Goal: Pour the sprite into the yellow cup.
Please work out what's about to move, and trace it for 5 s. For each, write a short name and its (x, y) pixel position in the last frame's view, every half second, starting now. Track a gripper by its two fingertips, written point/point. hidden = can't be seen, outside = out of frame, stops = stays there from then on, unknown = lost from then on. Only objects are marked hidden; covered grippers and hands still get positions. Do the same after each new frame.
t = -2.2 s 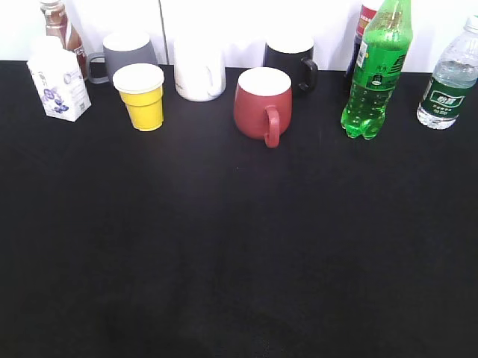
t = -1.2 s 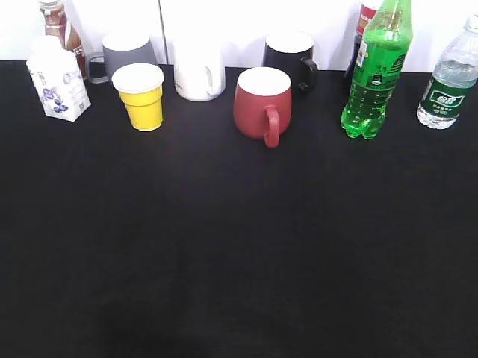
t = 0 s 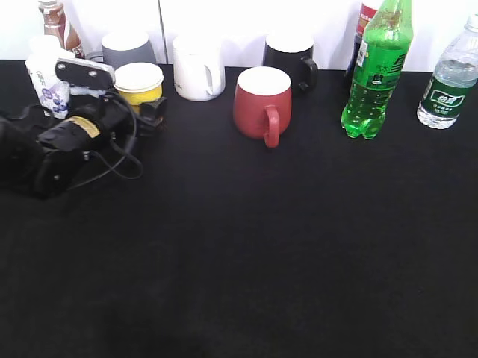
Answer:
yellow paper cup: (140, 98) (142, 92) (144, 86) (144, 106) (142, 135) (142, 141) (141, 141) (141, 141) (141, 141) (152, 159) (158, 171)
green Sprite bottle: (377, 66) (377, 66) (377, 66) (377, 66) (377, 66) (377, 66) (377, 66) (377, 66) (376, 66) (303, 66) (275, 79)
robot's left gripper: (125, 98)/(162, 106) (137, 95)/(171, 101) (142, 83)/(166, 88) (142, 118)/(165, 134) (158, 136)/(178, 158) (158, 136)/(178, 158) (156, 136)/(176, 157) (156, 136)/(176, 157) (156, 136)/(176, 157) (170, 153)/(187, 175) (185, 178)/(197, 204)
robot's right gripper: outside outside outside outside outside (369, 100)/(422, 103) (354, 102)/(402, 102) (356, 81)/(400, 82) (350, 79)/(380, 79) (288, 91)/(317, 70) (276, 107)/(291, 73)

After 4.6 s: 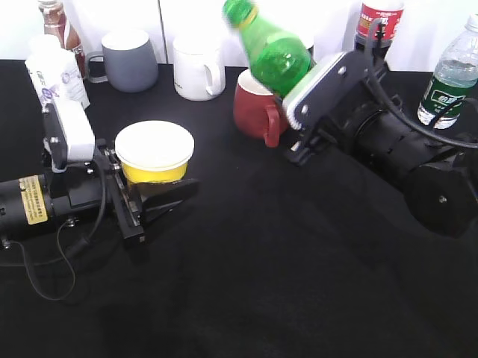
yellow paper cup: (155, 163) (159, 173) (162, 180) (162, 179) (157, 166) (143, 125) (135, 94) (142, 97) stops
green Sprite bottle: (285, 66) (272, 82) (264, 93) (266, 83) (270, 69) (289, 62) (303, 56) (307, 55) (329, 52) (387, 46) (372, 55)
robot's left gripper: (176, 161)/(191, 184) (185, 178)/(197, 205) (185, 180)/(197, 207) (186, 181)/(197, 209) (181, 172)/(195, 196) (118, 98)/(144, 104) (142, 86)/(165, 90) (145, 96)/(170, 102) (127, 113)/(159, 122) (109, 91)/(148, 107) (114, 94)/(152, 111)
robot's right gripper: (283, 99)/(308, 73) (274, 103)/(288, 69) (278, 87)/(285, 53) (280, 77)/(286, 43) (268, 74)/(296, 49) (267, 69)/(297, 60) (268, 69)/(298, 60) (272, 67)/(302, 59) (278, 64)/(308, 57) (351, 67)/(380, 65) (327, 82)/(364, 80)

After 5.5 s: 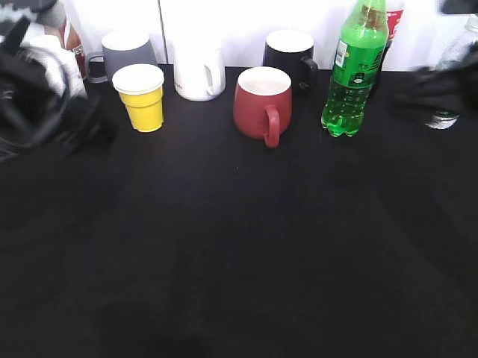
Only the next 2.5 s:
robot's left gripper: (71, 119)/(113, 131) outside outside stops
robot's right gripper: (392, 106)/(440, 103) outside outside stops

